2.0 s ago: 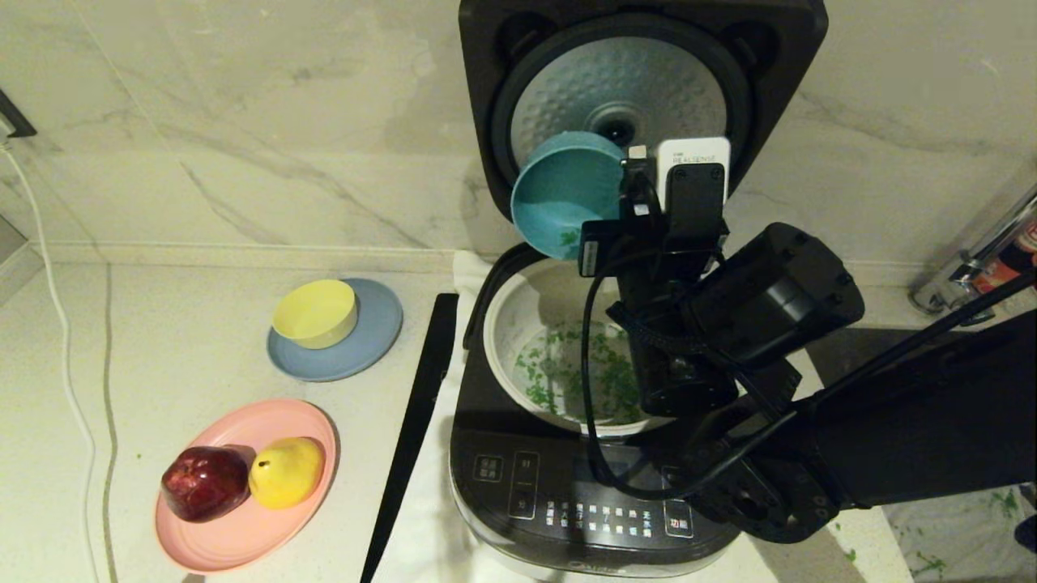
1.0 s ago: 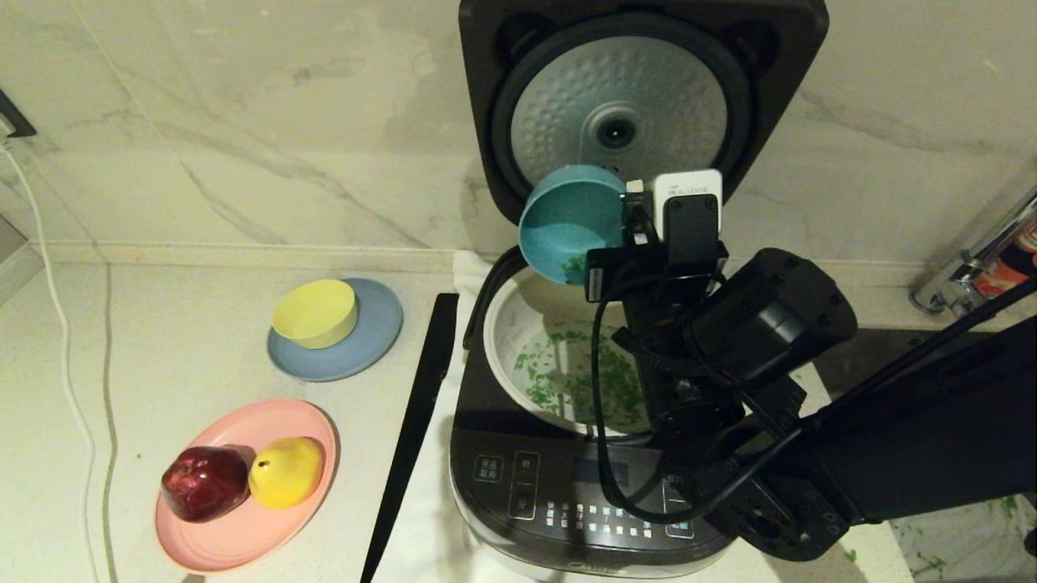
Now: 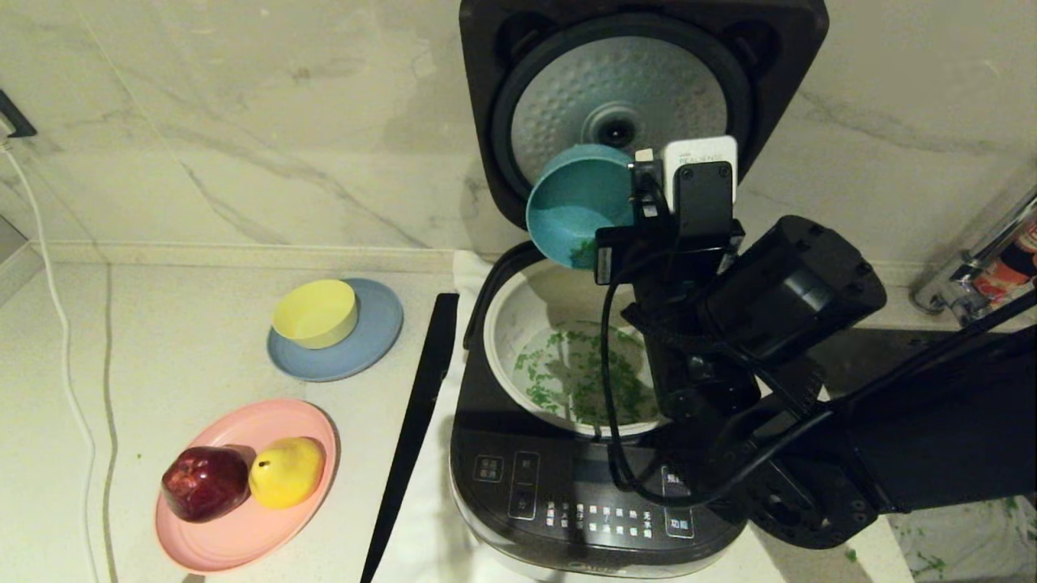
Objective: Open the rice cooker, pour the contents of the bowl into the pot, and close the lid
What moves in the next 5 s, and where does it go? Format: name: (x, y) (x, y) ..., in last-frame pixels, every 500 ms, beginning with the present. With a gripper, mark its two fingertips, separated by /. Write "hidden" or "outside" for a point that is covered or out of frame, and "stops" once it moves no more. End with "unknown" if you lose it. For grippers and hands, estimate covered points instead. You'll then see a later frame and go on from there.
teal bowl: (587, 206) (614, 203) (686, 278) (762, 360) (824, 436) (801, 471) (796, 489) stops
robot's right gripper: (636, 191)/(639, 191) (657, 187)/(661, 187) (753, 263)/(757, 263) (868, 358)/(871, 359) (848, 443)/(851, 444) (821, 483)/(824, 483) (818, 495)/(820, 496) (798, 492)/(831, 502) (812, 422)/(876, 450) (960, 364)/(964, 365) (1031, 355)/(1033, 355)

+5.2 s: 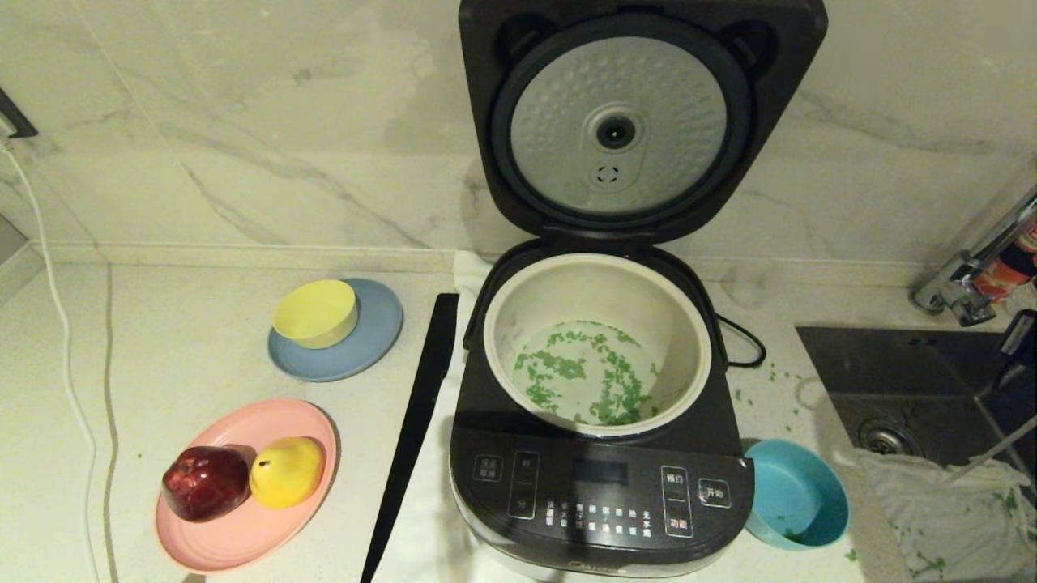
robot's right gripper: (1031, 354)/(1032, 354) outside (1031, 342)/(1033, 342) (1006, 326)/(1007, 326) (991, 305)/(993, 306) (981, 295)/(982, 295) (966, 288)/(967, 289) (990, 250)/(991, 251) (932, 153)/(933, 154) (857, 112)/(857, 113) (822, 80)/(822, 81)

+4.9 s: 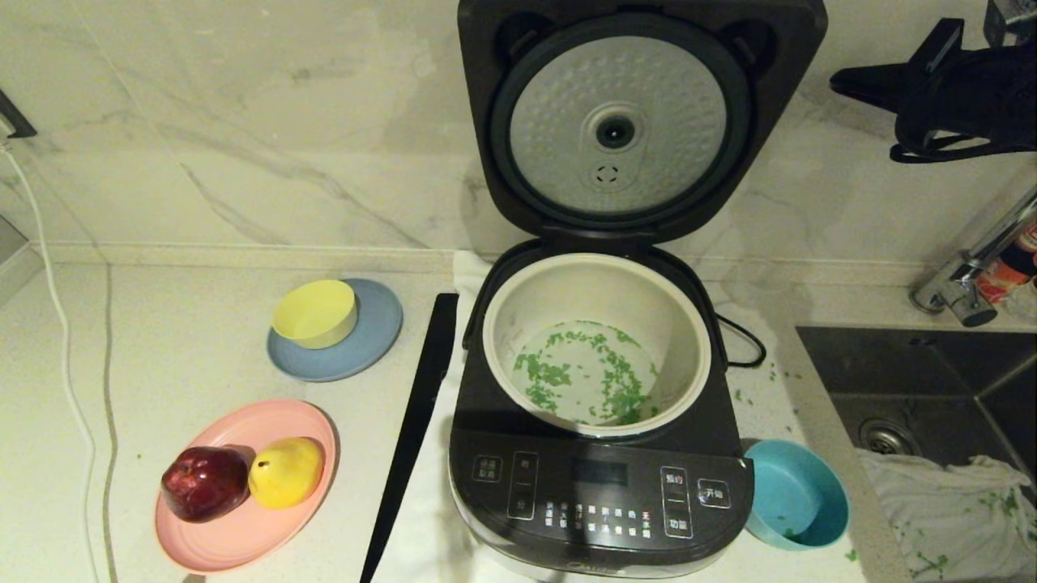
black rice cooker lid: (627, 110) (627, 110) (627, 110) (627, 110) (627, 110) (634, 131) (634, 228) (610, 316) (601, 337) stops
robot's right gripper: (832, 82)/(832, 84) (789, 74)/(789, 75) (744, 89)/(744, 90) (720, 92)/(720, 93) (711, 104)/(711, 106) (735, 128)/(735, 129) (722, 186)/(722, 188) (702, 313)/(702, 314) (677, 357)/(677, 358) (678, 357)/(679, 358) (728, 338)/(729, 339)

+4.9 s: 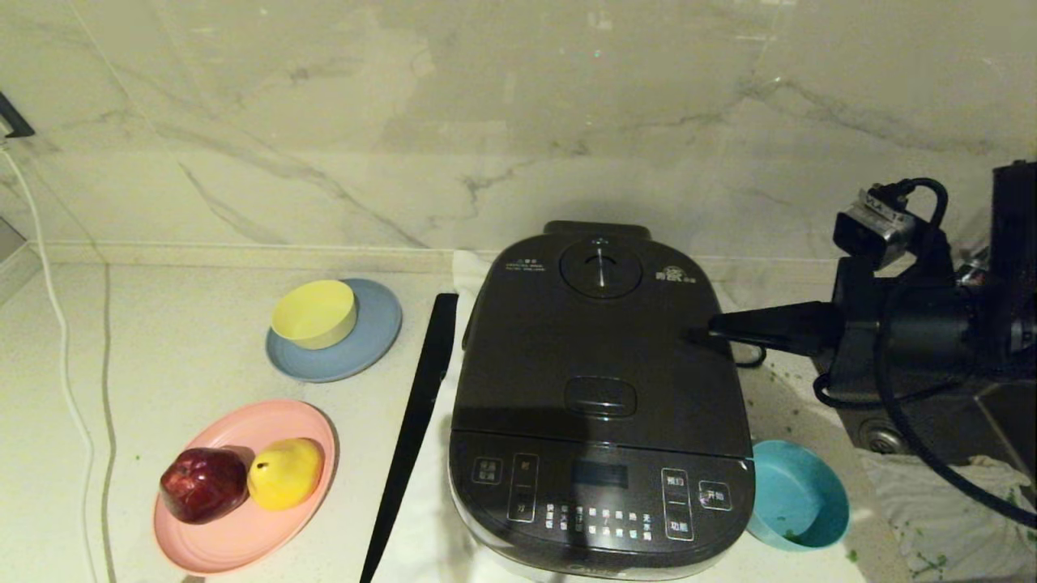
robot's right gripper: (715, 326)/(715, 327) (762, 396)/(763, 396) (749, 467)/(750, 468) (705, 482)/(706, 482) (680, 488)/(681, 488) (675, 499)/(676, 499) (682, 511)/(683, 511) (697, 515)/(698, 515) (711, 508)/(713, 508) (718, 481)/(719, 481) (715, 470)/(717, 470)

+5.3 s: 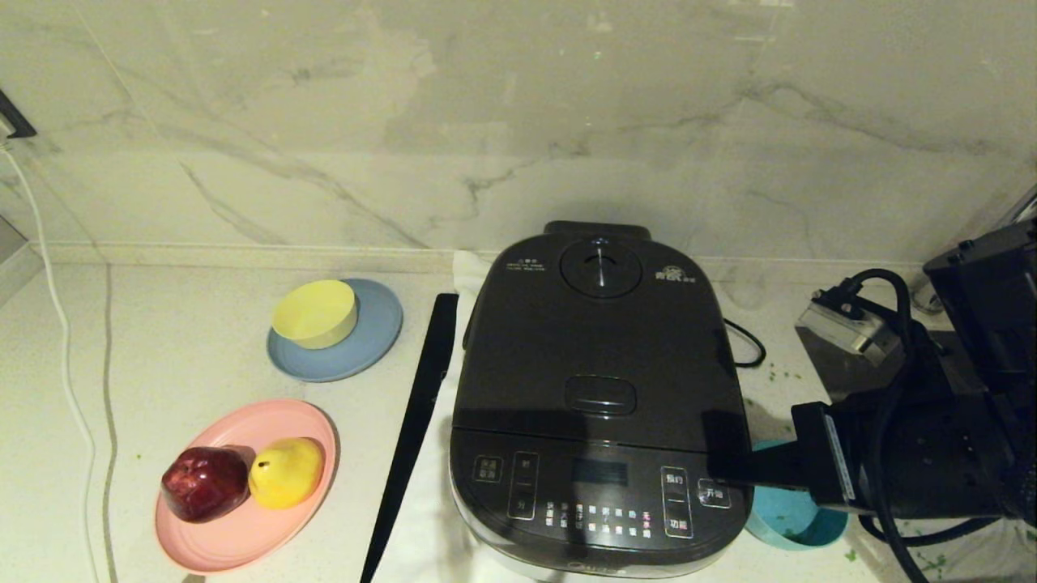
robot's right gripper: (714, 472)/(715, 473) (709, 475)/(711, 475) (709, 478)/(710, 478) (716, 457)/(717, 458) (720, 439)/(721, 439) (707, 455)/(709, 455) (696, 462)/(697, 462) (692, 459)/(694, 459) (696, 477)/(697, 477) (707, 487)/(708, 488) (713, 513)/(715, 513)

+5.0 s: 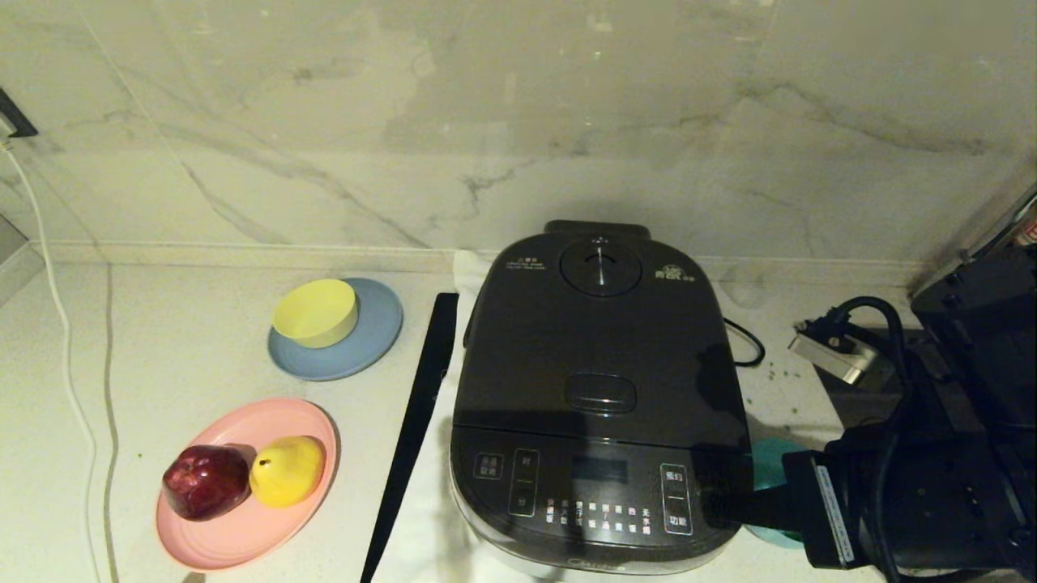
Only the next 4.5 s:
robot's right gripper: (713, 513)/(715, 513) (712, 517)/(713, 517) (710, 519)/(711, 519) (708, 513)/(710, 513) (709, 508)/(711, 508) (712, 505)/(713, 505) (767, 402)/(768, 403) (911, 316)/(913, 316) outside outside

